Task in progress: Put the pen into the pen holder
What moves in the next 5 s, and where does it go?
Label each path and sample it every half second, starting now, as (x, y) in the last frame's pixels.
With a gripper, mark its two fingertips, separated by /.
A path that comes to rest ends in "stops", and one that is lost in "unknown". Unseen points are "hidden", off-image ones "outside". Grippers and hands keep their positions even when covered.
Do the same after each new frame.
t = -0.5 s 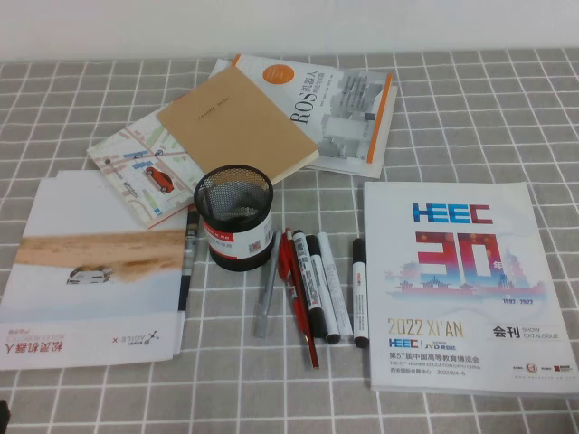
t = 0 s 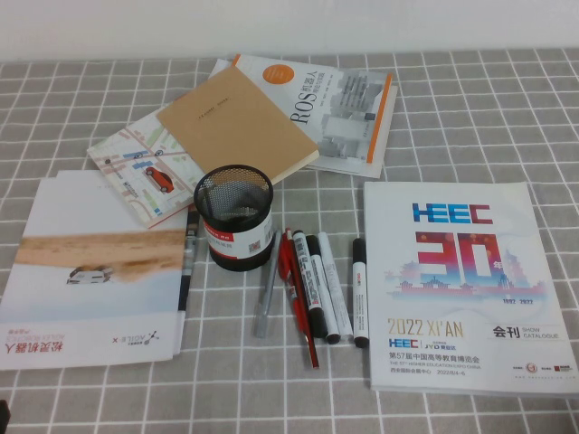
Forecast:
white marker with black cap and bold lettering: (308, 284) (308, 284) (308, 284) (308, 284) (308, 284) (308, 284) (308, 284) (308, 284) (309, 284) (310, 284) (309, 271)
robot's right gripper: outside outside outside outside outside (523, 288)/(523, 288) (384, 265)/(384, 265) (308, 287)/(333, 278) (302, 308)/(323, 300) (307, 304)/(321, 298) (308, 303)/(322, 297)

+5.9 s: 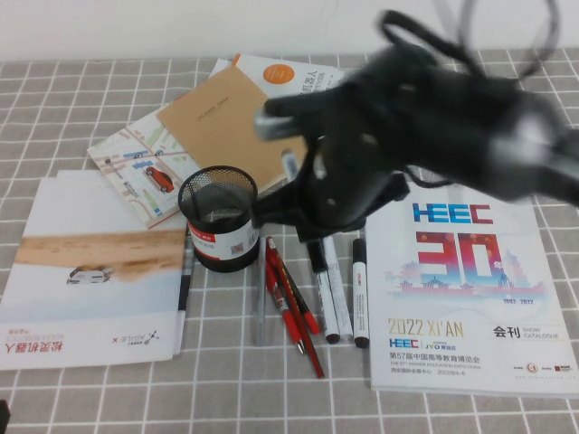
white marker with black cap and bold lettering: (304, 212) (255, 74) (201, 126) (221, 174) (230, 195) stops
robot's right gripper: (306, 231)/(316, 230) (245, 108)/(254, 105) (200, 150)/(208, 146) (205, 181)/(224, 172) (216, 129)/(218, 128) (345, 161)/(345, 161) (460, 264)/(460, 264) outside outside outside outside

